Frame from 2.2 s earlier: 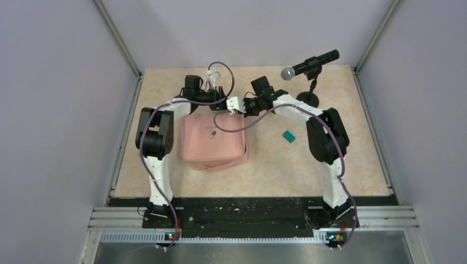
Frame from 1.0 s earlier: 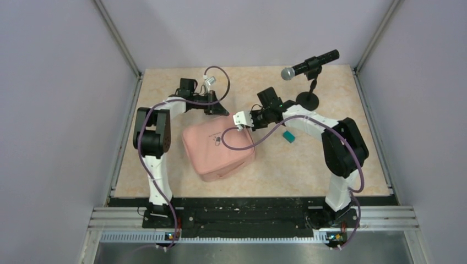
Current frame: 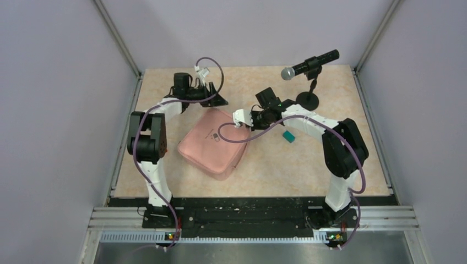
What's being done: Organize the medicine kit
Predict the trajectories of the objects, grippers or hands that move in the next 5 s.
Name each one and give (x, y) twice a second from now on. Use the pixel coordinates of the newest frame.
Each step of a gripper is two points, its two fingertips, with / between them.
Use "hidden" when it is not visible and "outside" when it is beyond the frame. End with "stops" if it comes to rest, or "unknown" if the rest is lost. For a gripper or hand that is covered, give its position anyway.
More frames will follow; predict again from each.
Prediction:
pink medicine kit case: (215, 143) (218, 147) (225, 148) (224, 148) (216, 142) (220, 142) (221, 145) (224, 150) (227, 151) (218, 142) (217, 139)
robot's left gripper: (221, 102)/(227, 102) (218, 117)/(222, 118) (219, 119)/(220, 119) (211, 118)/(211, 118) (190, 121)/(191, 120) (199, 95)/(207, 93) (219, 109)/(223, 110) (215, 124)/(220, 124) (213, 127)/(213, 127) (195, 124)/(195, 124) (193, 107)/(202, 106)
robot's right gripper: (254, 127)/(254, 127) (244, 116)/(244, 116) (243, 115)/(243, 114) (249, 120)/(249, 119) (259, 132)/(259, 132) (264, 136)/(264, 136) (262, 133)/(262, 132) (257, 123)/(257, 123) (258, 122)/(258, 122) (267, 152)/(267, 152) (261, 130)/(262, 120)

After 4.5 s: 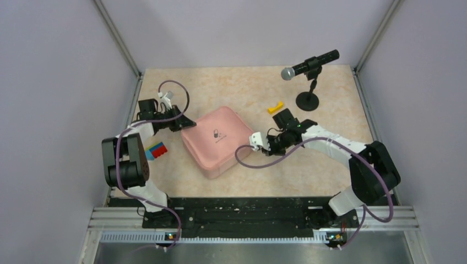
pink medicine kit case: (217, 141) (217, 140) (215, 143) (217, 156) (216, 158) (215, 158) (216, 153) (217, 149) (219, 149) (221, 151) (224, 155)
robot's left gripper: (195, 124)/(195, 124) (194, 105)/(203, 104) (221, 112)/(225, 112) (236, 127)/(237, 127) (234, 128)/(235, 129) (234, 128)/(235, 128) (226, 122)/(227, 122) (201, 98)/(201, 98) (218, 105)/(224, 105) (224, 116)/(228, 118) (221, 120)/(221, 120)
robot's right gripper: (267, 154)/(267, 154) (260, 130)/(261, 118) (249, 149)/(248, 142) (259, 143)/(258, 133) (250, 147)/(248, 139) (246, 144)/(246, 144) (253, 145)/(253, 145) (260, 153)/(260, 153) (260, 152)/(260, 151) (256, 136)/(256, 136) (254, 130)/(254, 130)

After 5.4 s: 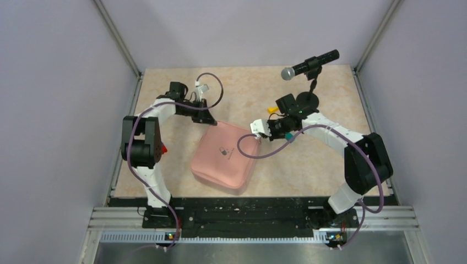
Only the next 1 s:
pink medicine kit case: (225, 157) (219, 157) (214, 135)
robot's left gripper: (215, 123)/(215, 123) (210, 127)/(210, 127) (192, 98)/(200, 97)
robot's right gripper: (266, 137)/(266, 136) (263, 150)/(262, 146) (267, 110)/(277, 94)

